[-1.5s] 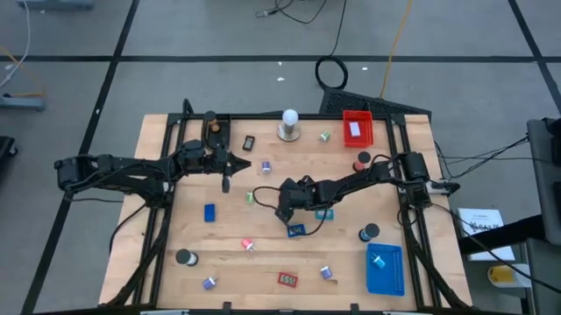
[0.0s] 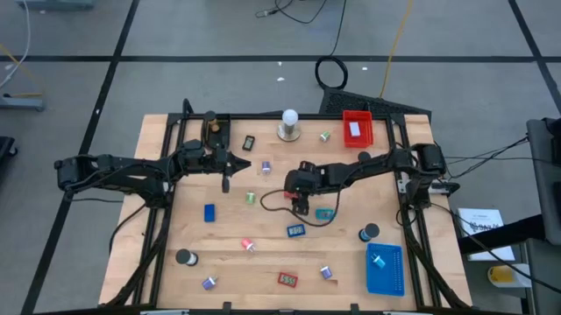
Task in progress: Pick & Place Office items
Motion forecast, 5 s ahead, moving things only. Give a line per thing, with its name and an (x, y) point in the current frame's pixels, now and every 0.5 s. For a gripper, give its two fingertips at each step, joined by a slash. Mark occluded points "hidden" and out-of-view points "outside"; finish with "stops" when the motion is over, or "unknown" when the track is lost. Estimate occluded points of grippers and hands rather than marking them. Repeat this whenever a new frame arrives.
red rectangular eraser: (290, 194) (291, 194) (292, 193) (292, 190) (294, 178) hidden hidden (356, 128) (357, 128) (359, 129) (361, 130)
robot's right gripper: (292, 198)/(294, 183) (292, 198)/(294, 185) (293, 199)/(295, 188) (293, 194)/(294, 186) (304, 172)/(308, 164) (355, 128)/(364, 125) (359, 125)/(367, 123) (361, 126)/(369, 124) (360, 128)/(368, 127) (357, 128)/(368, 126) (350, 121)/(357, 118)

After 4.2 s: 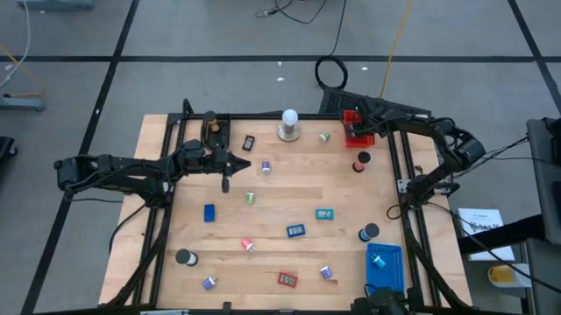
robot's left gripper: (251, 162)/(251, 164) (251, 162)/(251, 164) (251, 162)/(251, 164) (251, 162)/(251, 164) (251, 162)/(251, 164) (251, 161)/(251, 163) (253, 164)/(253, 166) (260, 177)/(260, 179) (254, 188)/(254, 190) (275, 195)/(275, 195) (273, 187)/(273, 188)
robot's right gripper: (359, 129)/(367, 127) (357, 126)/(368, 123) (341, 123)/(343, 121) (325, 142)/(325, 142) (322, 163)/(322, 163) (325, 165)/(325, 164) (327, 169)/(327, 169) (327, 169)/(327, 169) (326, 173)/(326, 173) (325, 183)/(325, 182) (322, 162)/(322, 162)

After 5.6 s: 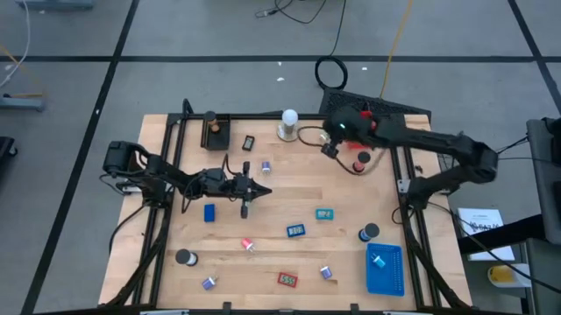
robot's right gripper: (325, 129)/(326, 128) (327, 137)/(328, 130) (324, 143)/(324, 132) (326, 144)/(326, 137) (327, 148)/(330, 144) (322, 151)/(328, 142) (322, 154)/(328, 145) (323, 153)/(327, 148) (326, 152)/(330, 147) (338, 168)/(343, 164) (359, 208)/(364, 204)

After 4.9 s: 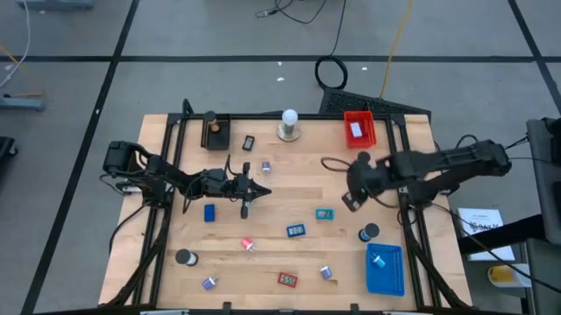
blue spool with black ends: (369, 233) (369, 233) (369, 233) (369, 233) (369, 233) (369, 233) (367, 231) (355, 220) (346, 211) (346, 211) hidden
robot's right gripper: (353, 199)/(359, 195) (375, 237)/(381, 232) (381, 250)/(387, 244) (385, 257)/(391, 251) (389, 255)/(396, 248) (386, 253)/(390, 249) (382, 243)/(382, 242) (361, 220)/(361, 220) (364, 210)/(365, 209) (349, 210)/(354, 200) (347, 218)/(352, 201)

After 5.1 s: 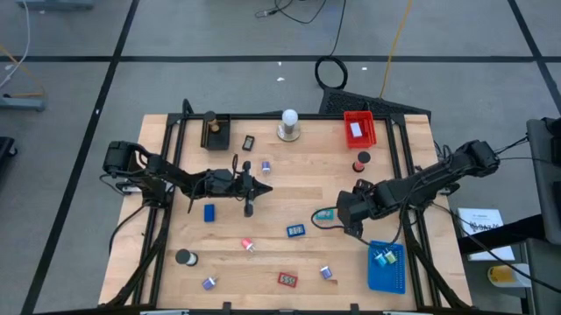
blue spool with black ends: hidden hidden (342, 212) (341, 212) (340, 213) (339, 213) (315, 199) (284, 190) (272, 188) (272, 184) (270, 182)
robot's left gripper: (273, 188)/(273, 189) (271, 191)/(271, 192) (271, 192)/(271, 193) (271, 192)/(271, 193) (271, 192)/(271, 193) (271, 191)/(271, 192) (252, 178)/(252, 179) (248, 172)/(248, 173) stops
robot's right gripper: (347, 219)/(352, 202) (347, 216)/(349, 207) (346, 215)/(348, 208) (342, 216)/(346, 200) (337, 220)/(339, 207) (336, 216)/(337, 207) (316, 199)/(318, 190) (276, 192)/(276, 183) (268, 189)/(269, 180) stops

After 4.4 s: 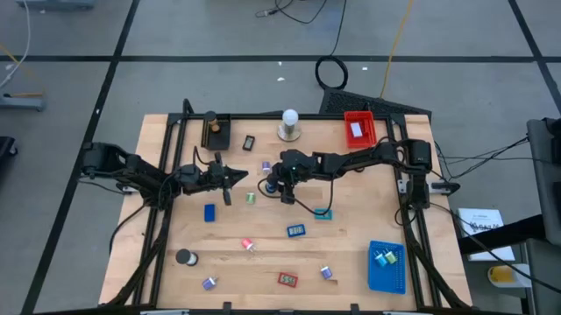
blue spool with black ends: (272, 184) (271, 183) (269, 181) (269, 181) (269, 181) (269, 181) (269, 181) hidden hidden (231, 146) hidden
robot's left gripper: (248, 172)/(248, 173) (248, 172)/(248, 173) (248, 173)/(249, 174) (249, 174)/(249, 175) (262, 175)/(263, 176) (270, 174)/(271, 176) (262, 167)/(268, 182) (271, 164)/(278, 183) (270, 170)/(274, 183) (247, 146)/(253, 156) (210, 128)/(219, 135)
robot's right gripper: (269, 187)/(269, 178) (267, 186)/(267, 178) (265, 185)/(266, 173) (279, 178)/(280, 164) (309, 174)/(309, 173) (319, 175)/(319, 175) stops

